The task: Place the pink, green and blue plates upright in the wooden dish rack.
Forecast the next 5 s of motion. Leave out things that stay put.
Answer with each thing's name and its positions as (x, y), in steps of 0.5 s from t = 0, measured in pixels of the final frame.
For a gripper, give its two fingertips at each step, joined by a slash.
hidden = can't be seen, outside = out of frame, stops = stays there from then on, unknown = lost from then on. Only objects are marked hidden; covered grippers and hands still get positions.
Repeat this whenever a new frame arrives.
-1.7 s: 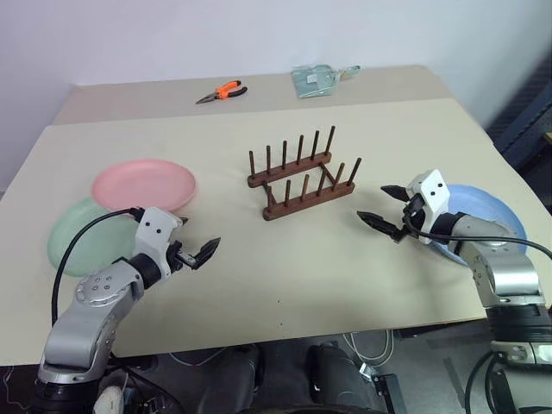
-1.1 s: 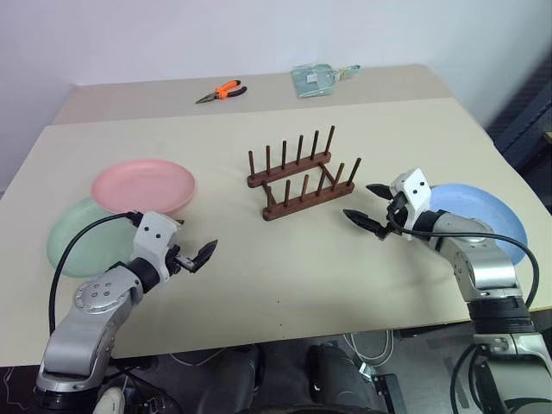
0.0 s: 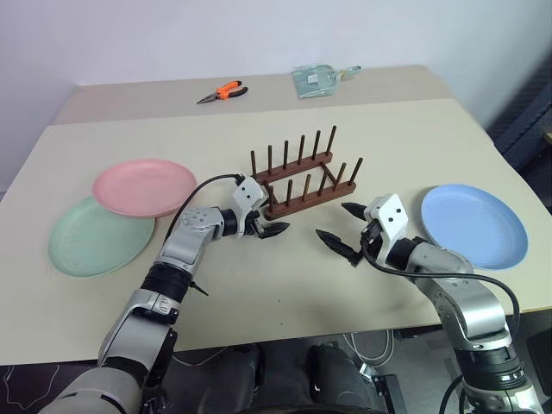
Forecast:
wooden dish rack: (304, 178) (309, 196) (315, 214) (315, 204) (314, 191) (312, 185) (312, 185) (312, 185) (312, 185) (307, 184) (303, 183)
pink plate: (143, 187) (143, 187) (143, 187) (143, 187) (143, 187) (143, 187) (142, 186) (150, 180) (208, 123) (250, 90) (283, 89)
green plate: (100, 235) (100, 235) (100, 235) (100, 235) (100, 235) (100, 235) (99, 233) (97, 230) (95, 230) (89, 233) (85, 235)
blue plate: (474, 226) (470, 225) (467, 223) (467, 223) (467, 223) (467, 223) (467, 223) (467, 223) (467, 223) (461, 220) (457, 217)
left gripper: (271, 199)/(290, 224) (270, 213)/(285, 243) (269, 228)/(279, 262) (273, 236)/(279, 251) (267, 229)/(273, 236) (135, 175)/(161, 173) (86, 183)/(111, 178) (108, 194)/(118, 193) (161, 129)/(166, 132) (199, 90)/(203, 94) (144, 90)/(172, 89)
right gripper: (341, 204)/(315, 229) (370, 213)/(344, 238) (399, 223)/(373, 247) (367, 226)/(360, 234) (352, 218)/(344, 227) (347, 210)/(329, 232) (340, 204)/(318, 233) (351, 203)/(329, 233) (317, 157)/(300, 202) (267, 138)/(264, 168) (276, 138)/(277, 148)

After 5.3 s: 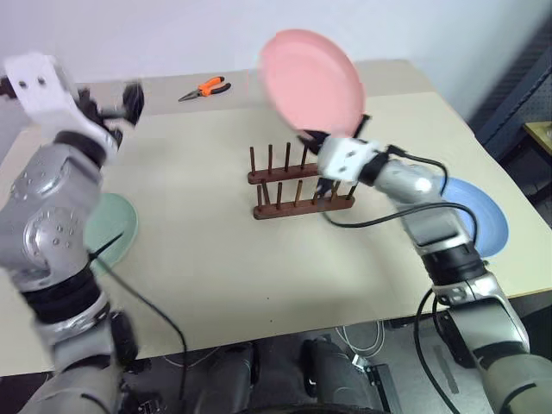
pink plate: (312, 86) (346, 90) (353, 123) (350, 147) (360, 148) (356, 148) (355, 148) (350, 147) stops
green plate: (85, 235) (85, 235) (85, 235) (85, 235) (94, 230) (97, 223) (171, 118) (241, 92) (270, 99) (286, 110) (298, 123)
left gripper: (86, 88)/(136, 83) (206, 172)/(239, 196) (216, 183)/(248, 207) (179, 174)/(216, 189) (17, 243)/(43, 233) (70, 254)/(75, 254) (116, 131)/(122, 134) (181, 97)/(186, 100) (195, 118)/(209, 118) (196, 168)/(215, 173) (199, 199)/(221, 206)
right gripper: (302, 130)/(298, 136) (349, 98)/(347, 101) (353, 118)/(350, 121) (411, 72)/(377, 91) (270, 158)/(259, 209) (262, 173)/(251, 222) (263, 148)/(250, 199) (251, 149)/(253, 165) (261, 137)/(263, 145) (279, 119)/(278, 123) (296, 108)/(290, 113)

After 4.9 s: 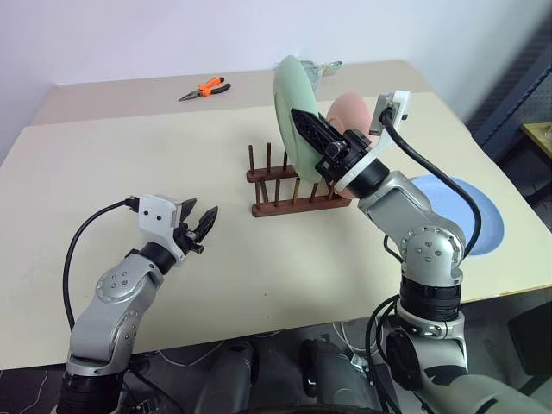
pink plate: (348, 147) (344, 153) (343, 158) (346, 158) (346, 158) (346, 158) (346, 158) (343, 158) (341, 158) (340, 158) (349, 155)
green plate: (298, 119) (298, 137) (304, 158) (303, 158) (303, 158) (303, 158) (303, 158) (300, 158) (298, 158) (295, 158) (305, 156)
blue plate: (455, 216) (455, 216) (455, 216) (455, 216) (457, 216) (461, 206) (391, 108) (304, 41) (273, 81) (255, 101) (255, 103)
left gripper: (197, 198)/(218, 205) (209, 201)/(230, 209) (223, 203)/(242, 213) (233, 204)/(251, 216) (252, 210)/(271, 223) (254, 212)/(271, 224) (214, 197)/(233, 207) (173, 191)/(194, 198) (180, 194)/(201, 203) (214, 203)/(231, 213) (250, 217)/(266, 227)
right gripper: (294, 108)/(291, 110) (303, 110)/(287, 128) (318, 113)/(294, 146) (356, 90)/(327, 126) (417, 186)/(384, 212) (424, 210)/(414, 216) (387, 93)/(378, 96) (321, 0)/(314, 0) (275, 39)/(269, 41) (249, 60)/(244, 61) (248, 62)/(243, 64)

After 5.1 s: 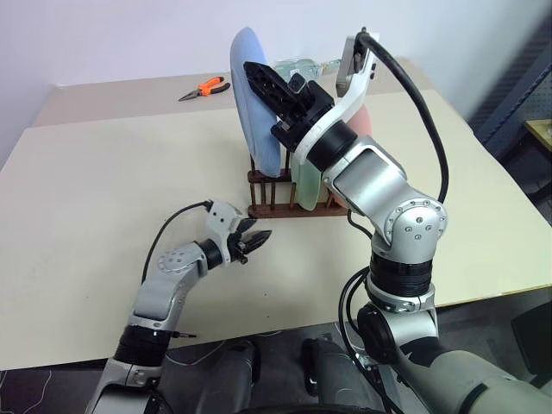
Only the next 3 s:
blue plate: (256, 103) (259, 112) (257, 127) (267, 134) (257, 154) (262, 155) (265, 156)
left gripper: (257, 220)/(273, 230) (235, 230)/(251, 241) (200, 219)/(217, 229) (212, 223)/(229, 233) (214, 223)/(231, 234) (198, 217)/(216, 227) (172, 215)/(192, 223)
right gripper: (248, 62)/(243, 64) (250, 72)/(246, 75) (253, 84)/(248, 85) (267, 86)/(261, 89) (269, 63)/(255, 65) (370, 105)/(346, 118) (436, 170)/(407, 187)

